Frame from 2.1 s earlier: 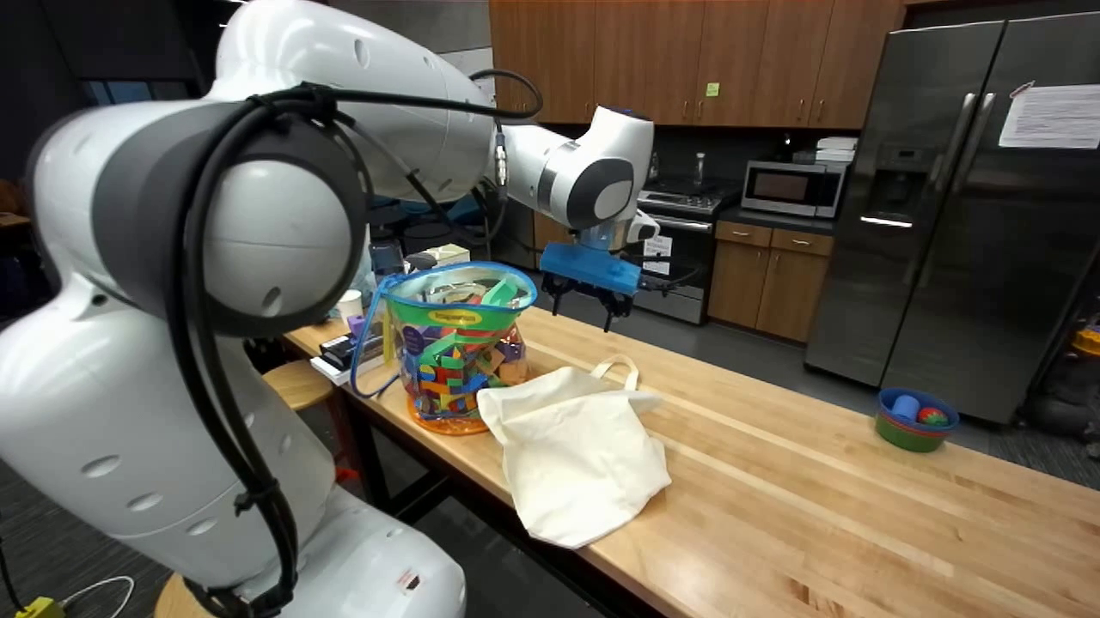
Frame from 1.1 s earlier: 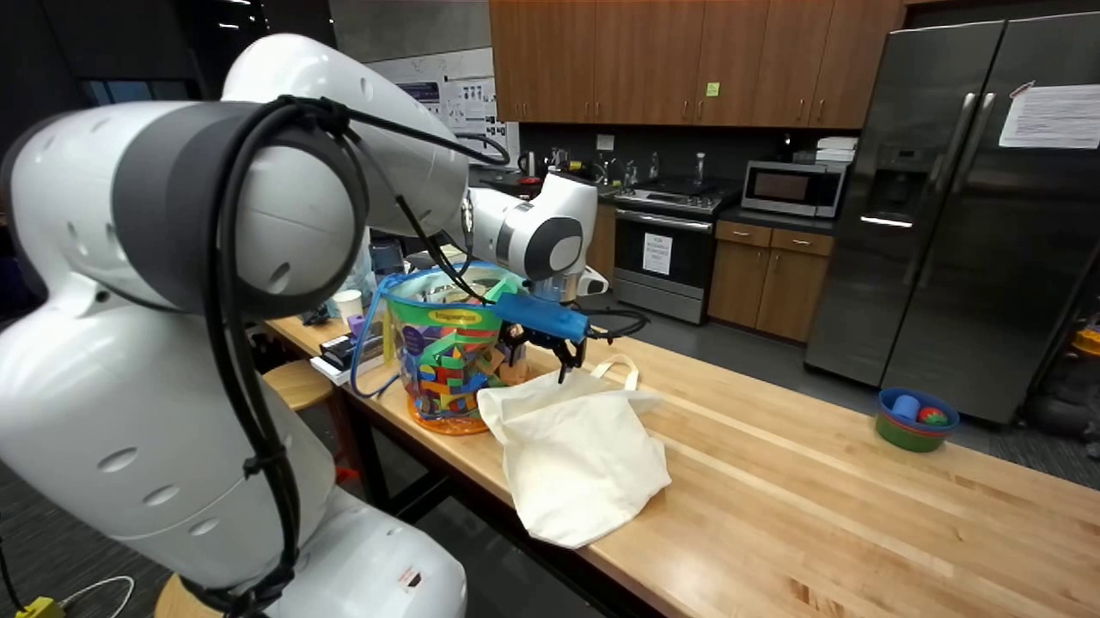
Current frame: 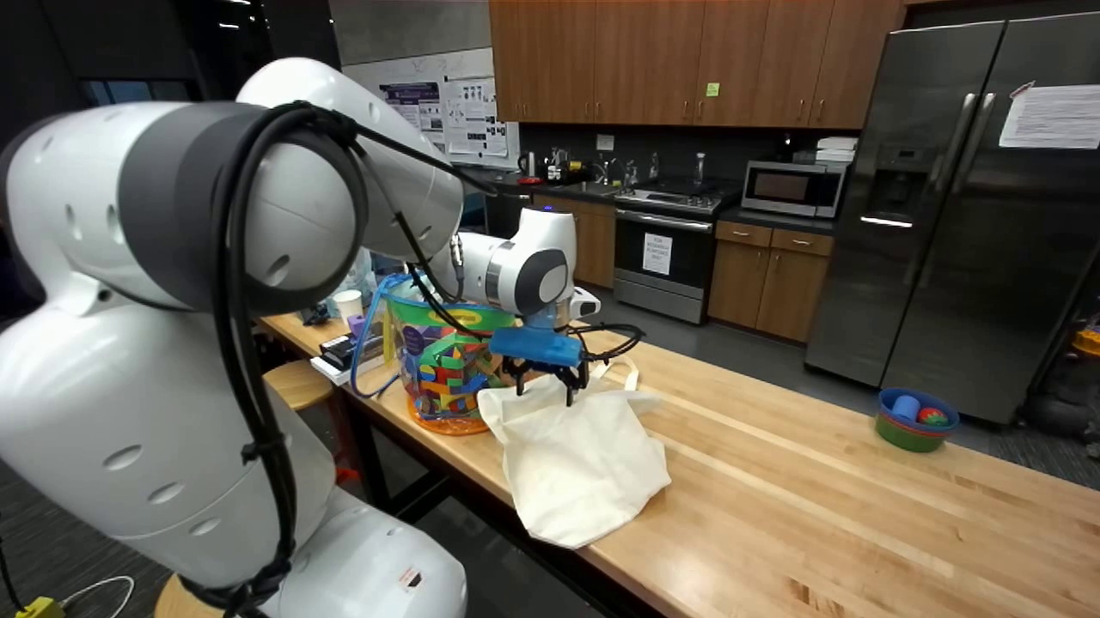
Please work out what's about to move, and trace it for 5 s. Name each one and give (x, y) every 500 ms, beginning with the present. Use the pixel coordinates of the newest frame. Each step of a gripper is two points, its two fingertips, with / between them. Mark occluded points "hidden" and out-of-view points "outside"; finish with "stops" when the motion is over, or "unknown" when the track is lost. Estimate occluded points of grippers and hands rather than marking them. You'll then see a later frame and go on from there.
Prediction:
gripper: (568, 404)/(523, 395) (558, 402)/(527, 397) (580, 360)/(576, 360) (607, 334)/(596, 334) (608, 334)/(595, 334) (608, 334)/(595, 334) (608, 334)/(595, 334) (608, 334)/(595, 334) (608, 334)/(595, 334) (602, 334)/(573, 334) (577, 350)/(532, 344)

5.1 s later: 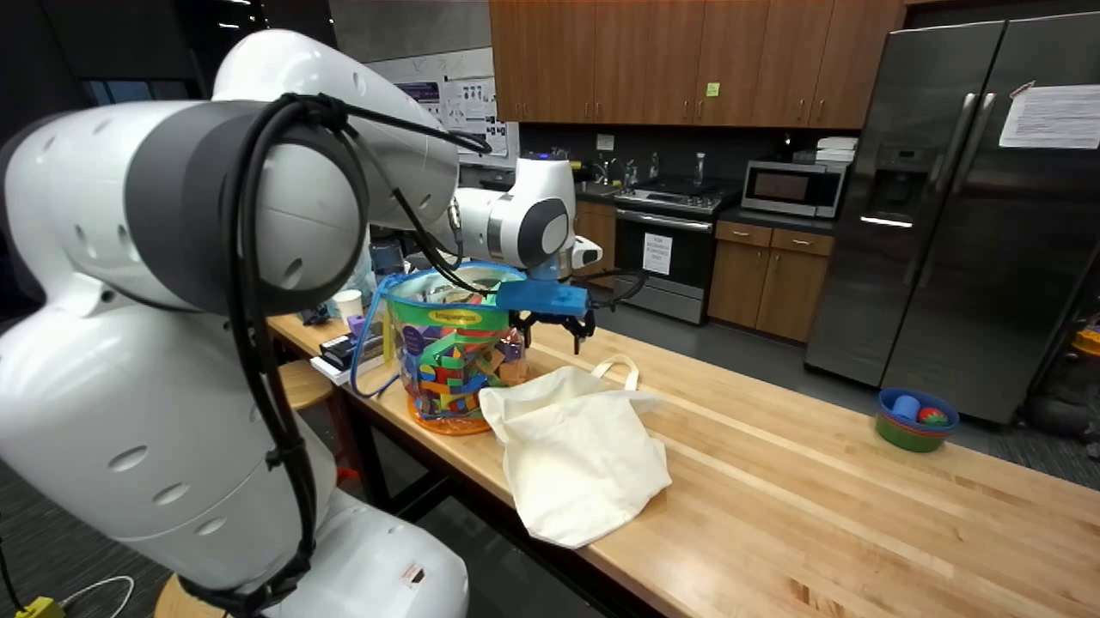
cream canvas tote bag: (577, 452) (578, 452) (579, 453) (579, 453) (580, 452) (583, 436) (605, 403) (665, 389) (734, 417) (746, 470) (724, 498)
gripper: (575, 353)/(530, 347) (567, 382)/(522, 377) (570, 402)/(525, 399) (565, 414)/(530, 412) (552, 418)/(544, 417) (561, 391)/(560, 391) (604, 331)/(603, 331) (671, 316)/(670, 316) (744, 324)/(743, 324) (765, 371)/(764, 372) (719, 415)/(718, 415)

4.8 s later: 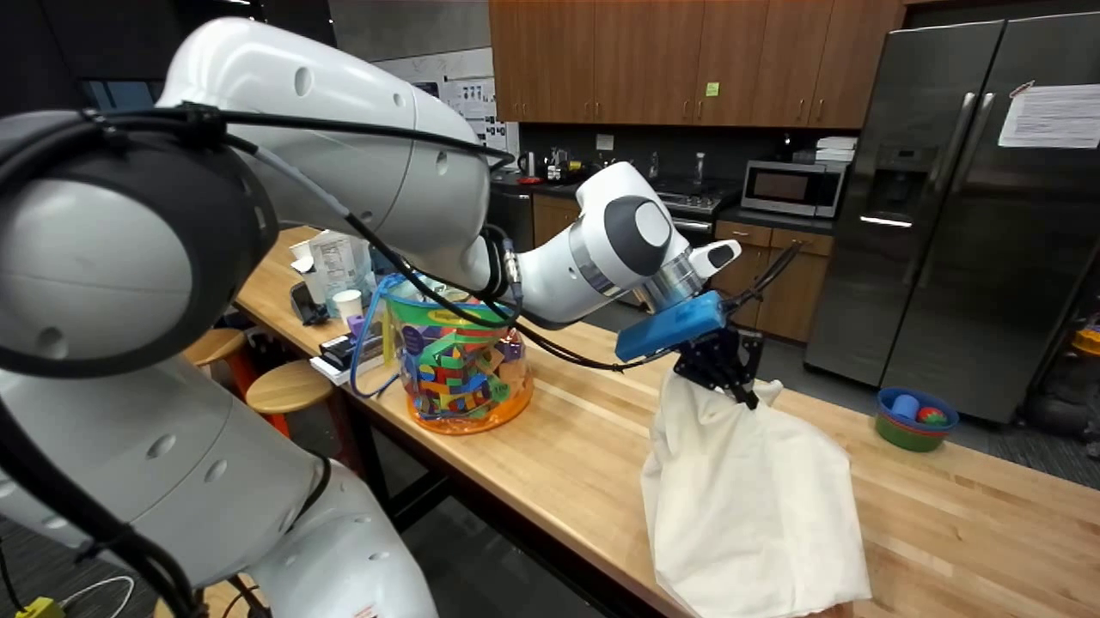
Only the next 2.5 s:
cream canvas tote bag: (753, 501) (681, 491) (615, 463) (604, 430) (617, 404) (638, 390)
gripper: (754, 406)/(753, 406) (660, 413)/(659, 414) (588, 392)/(586, 392) (586, 365)/(585, 365) (602, 336)/(601, 337) (628, 325)/(627, 326)

